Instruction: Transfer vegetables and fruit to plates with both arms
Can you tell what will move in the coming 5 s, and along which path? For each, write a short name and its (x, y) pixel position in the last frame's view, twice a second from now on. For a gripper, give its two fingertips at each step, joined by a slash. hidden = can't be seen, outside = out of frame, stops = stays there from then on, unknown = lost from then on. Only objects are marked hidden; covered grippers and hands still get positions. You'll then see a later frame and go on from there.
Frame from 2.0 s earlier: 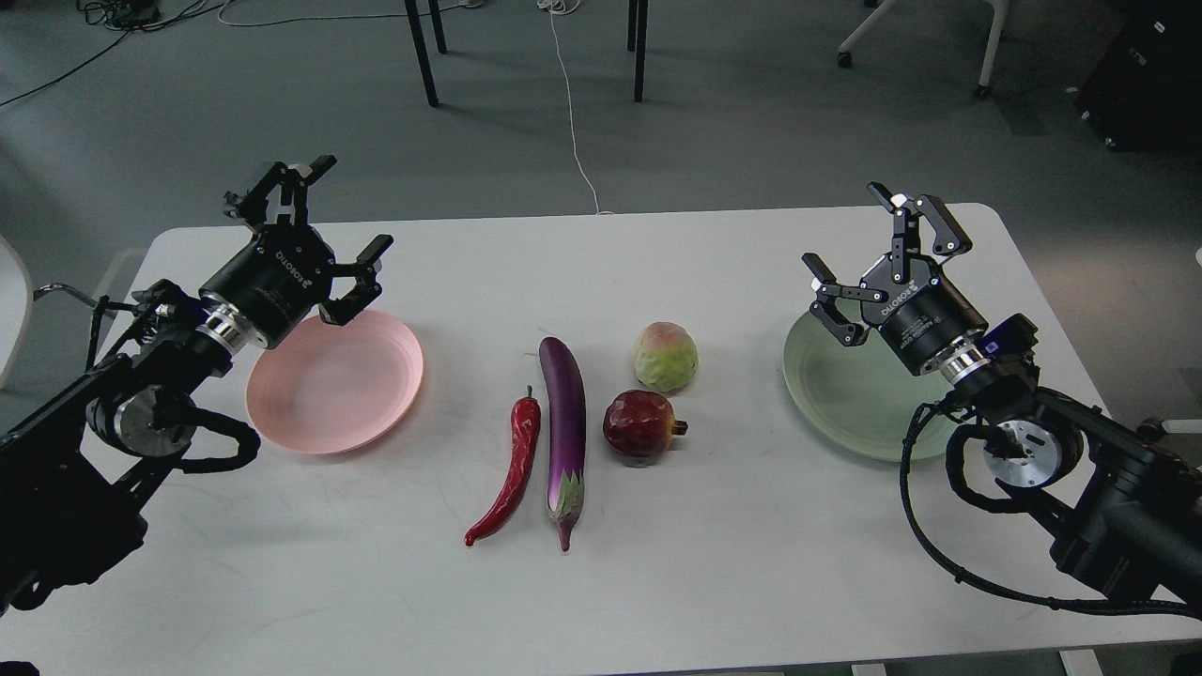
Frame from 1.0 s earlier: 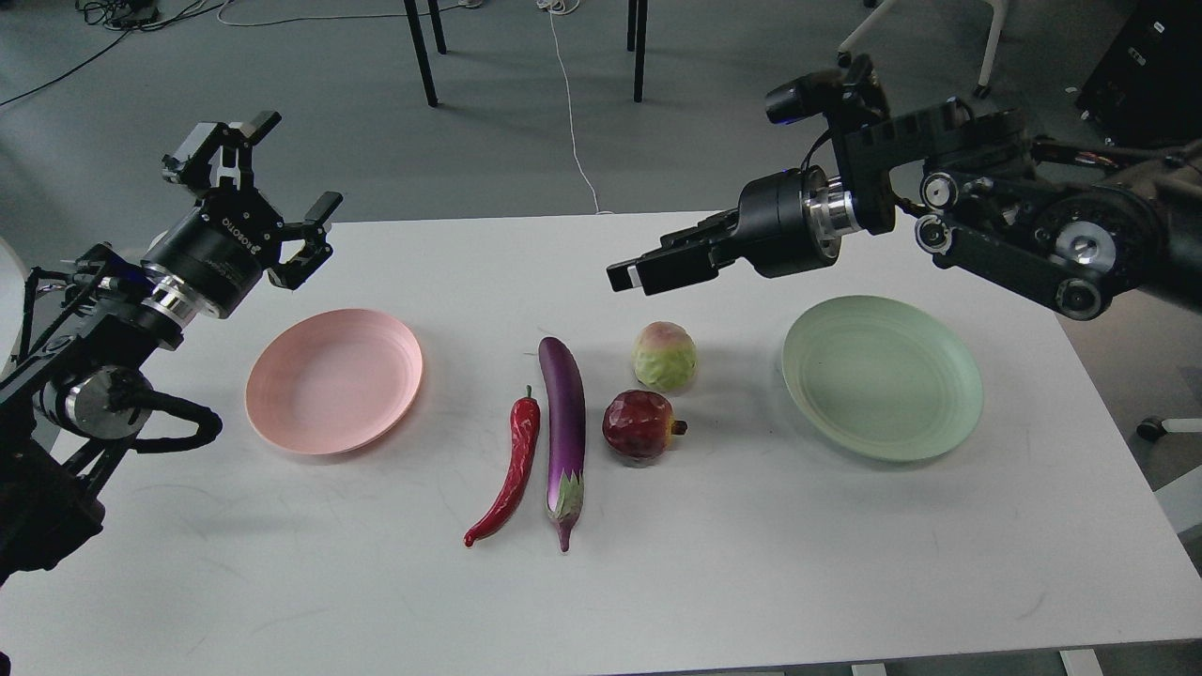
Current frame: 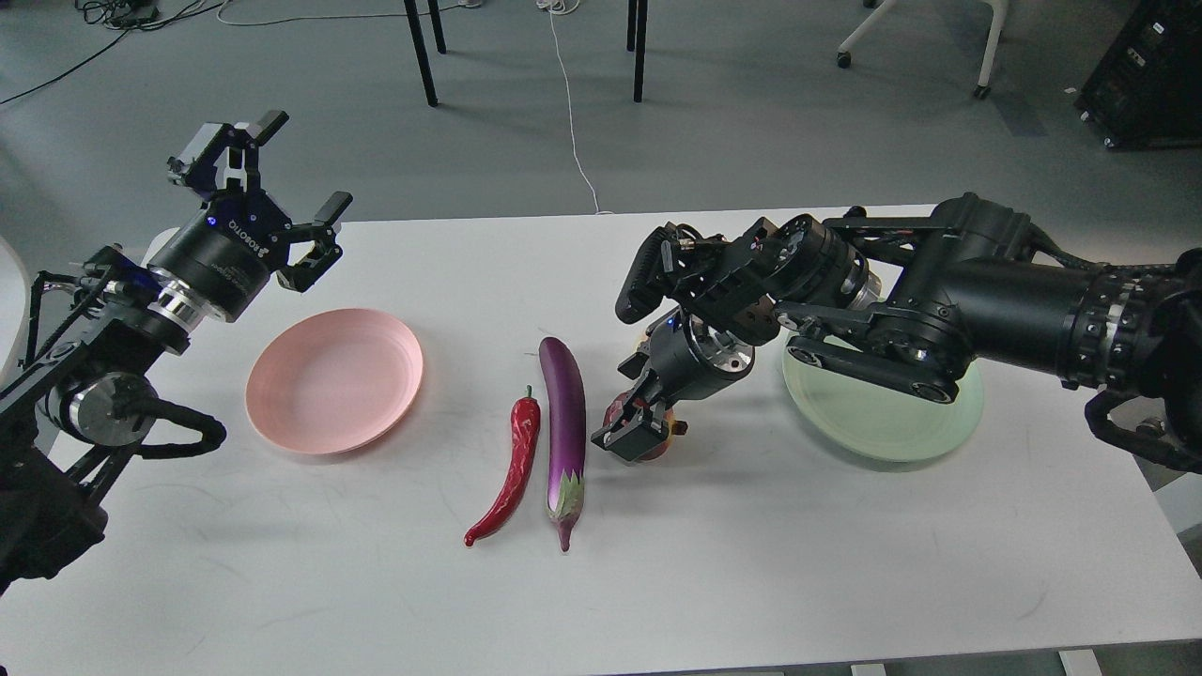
dark red pomegranate: (640, 424) (639, 423) (653, 414) (784, 333) (904, 345) (928, 384) (912, 400) stops
robot's left gripper: (286, 119)/(349, 194) (287, 128)/(350, 202) (285, 126)/(348, 201) (285, 126)/(348, 200) (310, 135)/(371, 208) (307, 135)/(368, 208) (305, 134)/(366, 208) (292, 112)/(357, 187) (275, 106)/(348, 180) (284, 103)/(355, 179) (294, 96)/(368, 171)
robot's right gripper: (602, 444)/(627, 381) (623, 448)/(647, 387) (631, 440)/(641, 410) (694, 338)/(706, 306) (942, 367)/(963, 341) (902, 406)/(938, 363) (871, 380)/(913, 330) (854, 342)/(897, 293) (842, 327)/(886, 280) (846, 301)/(893, 253) (752, 269)/(794, 211)

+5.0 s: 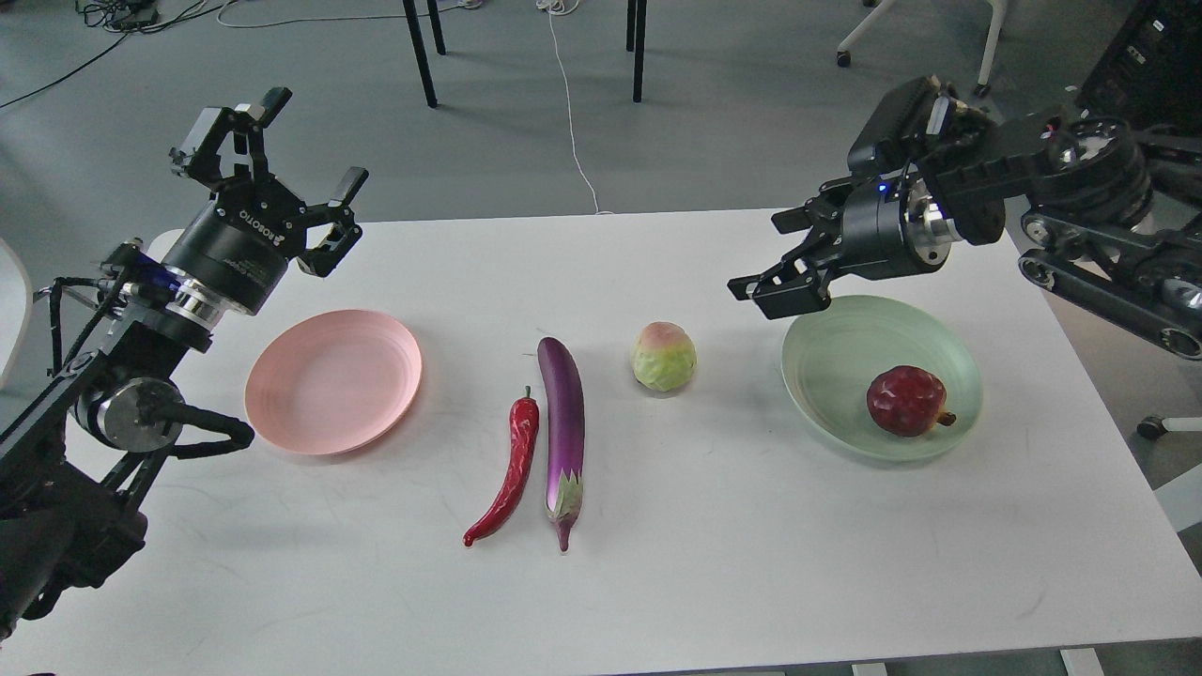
green-pink peach: (665, 357) (665, 357) (665, 357) (665, 355) (756, 250) (933, 325) (924, 322) (922, 344) stops
robot's left gripper: (291, 95)/(366, 169) (279, 102)/(355, 174) (271, 110)/(348, 182) (263, 106)/(341, 177) (258, 103)/(337, 175) (267, 106)/(344, 177) (267, 108)/(344, 179) (267, 100)/(329, 176) (459, 192)/(435, 222) (560, 353)/(502, 322) (584, 342)/(525, 319)
robot's right gripper: (739, 282)/(779, 224) (657, 350)/(689, 290) (627, 381)/(658, 322) (650, 371)/(665, 342) (760, 252)/(778, 226) (922, 334)/(948, 307) (907, 341)/(953, 294) (874, 272)/(927, 229) (783, 176)/(804, 224) (856, 150)/(834, 219) (885, 160)/(857, 228)

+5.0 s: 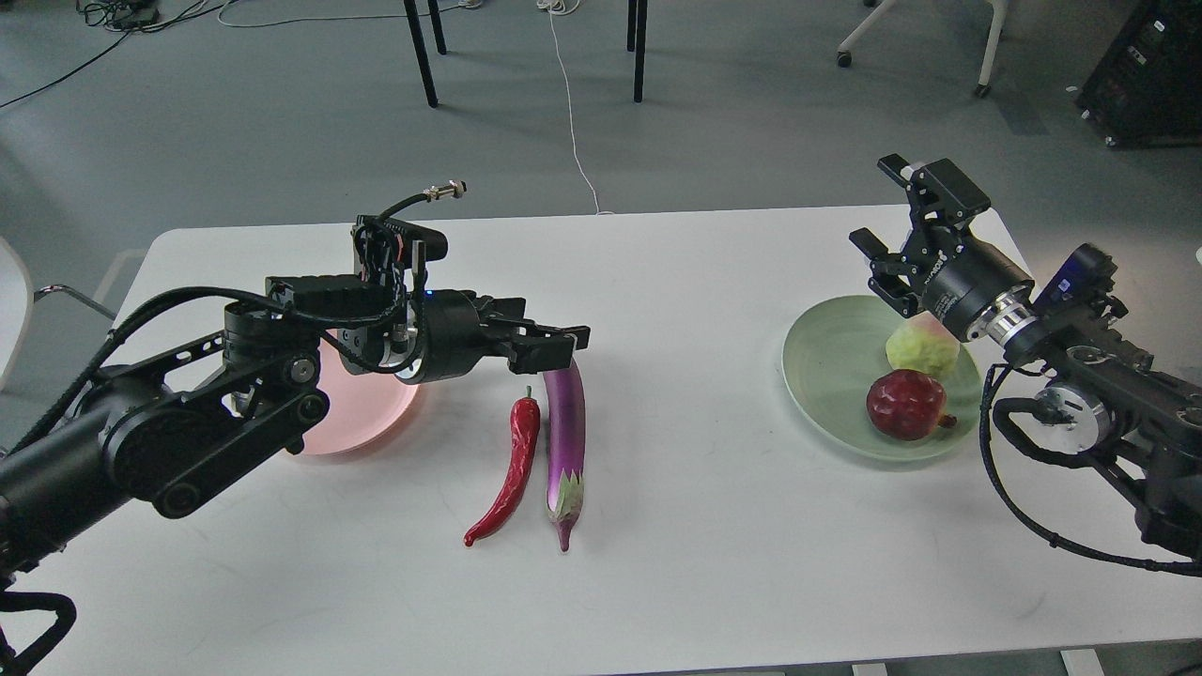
purple eggplant: (565, 439) (565, 439) (565, 439) (565, 439) (565, 439) (565, 439) (566, 439) (564, 420) (520, 343) (381, 260) (337, 335)
red chili pepper: (513, 469) (513, 469) (513, 469) (513, 469) (513, 469) (513, 469) (512, 472) (501, 468) (475, 443) stops
robot's left gripper: (584, 343)/(525, 319) (579, 318)/(519, 296) (582, 286)/(519, 261) (589, 321)/(527, 289) (586, 345)/(525, 314) (584, 381)/(521, 360) (586, 396)/(525, 379) (592, 400)/(582, 398) (564, 276)/(556, 275) (306, 212)/(296, 214) (313, 322)/(302, 324)
robot's right gripper: (885, 160)/(857, 228) (924, 130)/(891, 200) (909, 150)/(877, 219) (914, 165)/(882, 234) (923, 162)/(888, 231) (934, 156)/(898, 225) (934, 159)/(898, 228) (945, 154)/(907, 223) (983, 144)/(946, 213) (1041, 176)/(991, 244) (1043, 142)/(985, 213)

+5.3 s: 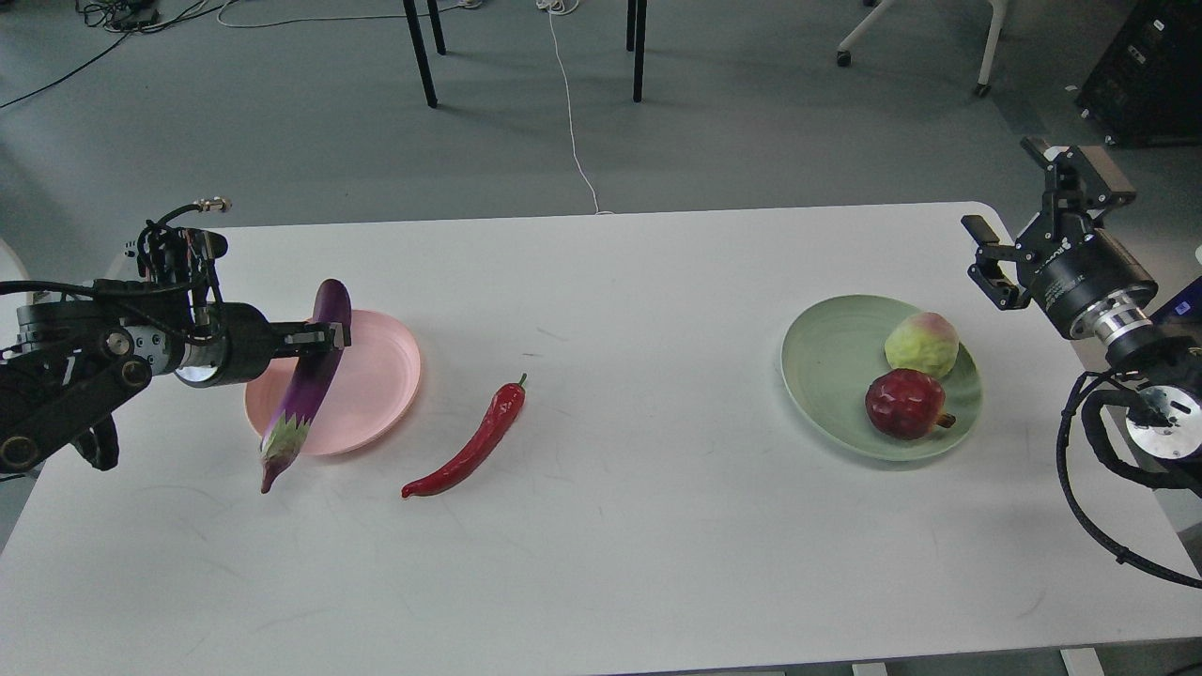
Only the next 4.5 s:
purple eggplant: (310, 383) (332, 397) stops
red chili pepper: (475, 443) (475, 443) (475, 443) (475, 443) (479, 442) (432, 343) (302, 355) (280, 379) (308, 383) (308, 383)
robot's left gripper: (355, 341)/(311, 347) (406, 309)/(343, 310) (523, 420)/(469, 375) (536, 450)/(486, 409) (510, 429)/(500, 421) (497, 313)/(487, 309) (308, 323)/(290, 320) (316, 334)/(242, 327) (432, 194)/(402, 249) (444, 187)/(479, 258)
robot's right gripper: (1028, 140)/(970, 212) (1021, 130)/(962, 203) (1031, 131)/(972, 204) (1034, 131)/(974, 204) (1028, 132)/(969, 205) (1030, 132)/(971, 204) (1031, 132)/(971, 204) (1032, 135)/(973, 208) (1021, 130)/(964, 203) (917, 108)/(858, 182)

